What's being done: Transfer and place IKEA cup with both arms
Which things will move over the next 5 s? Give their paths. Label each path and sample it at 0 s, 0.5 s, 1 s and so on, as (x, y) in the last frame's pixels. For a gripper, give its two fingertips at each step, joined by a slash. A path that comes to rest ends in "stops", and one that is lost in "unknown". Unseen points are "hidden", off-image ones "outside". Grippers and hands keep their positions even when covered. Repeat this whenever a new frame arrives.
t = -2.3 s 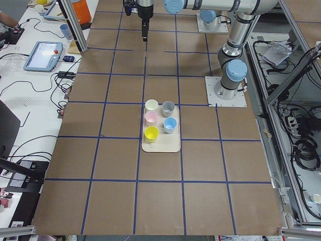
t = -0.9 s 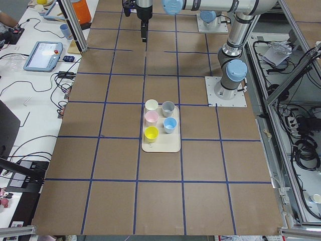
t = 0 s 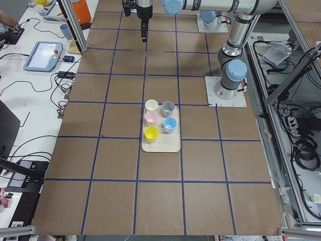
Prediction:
robot's right gripper: outside outside outside outside outside (140, 0)/outside (142, 0)/outside outside outside outside outside

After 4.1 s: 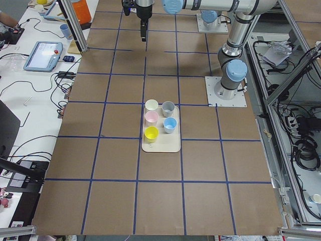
robot's left gripper: (144, 42)/(145, 31) (144, 41)/(145, 31) (143, 38)/(143, 25) (138, 15)/outside (137, 7)/outside (143, 5)/outside (148, 1)/outside outside outside stops
robot's right gripper: outside outside outside outside outside outside outside/(150, 1) stops

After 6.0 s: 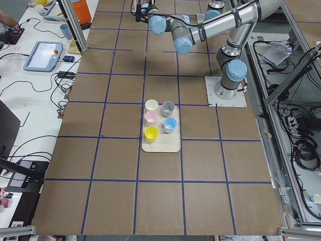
light blue cup: (146, 10) (136, 43) (143, 78) (153, 107) (161, 124) (168, 136) (171, 139) stops
robot's left gripper: (149, 8)/(149, 8) (137, 37)/(137, 36) (143, 73)/(143, 72) (155, 99)/(155, 98) (165, 121)/(166, 120) (169, 130)/(169, 129) (173, 133)/(173, 132) (172, 138)/(173, 129) (170, 137)/(171, 123) (155, 98)/(156, 86) (153, 56)/(152, 47)
robot's right gripper: outside/(158, 0) outside stops

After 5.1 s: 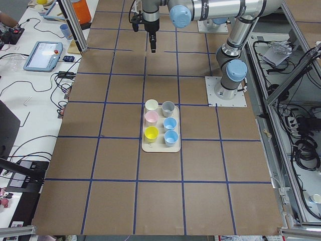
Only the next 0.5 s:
robot's left gripper: (154, 52)/(153, 42) (155, 42)/(155, 32)

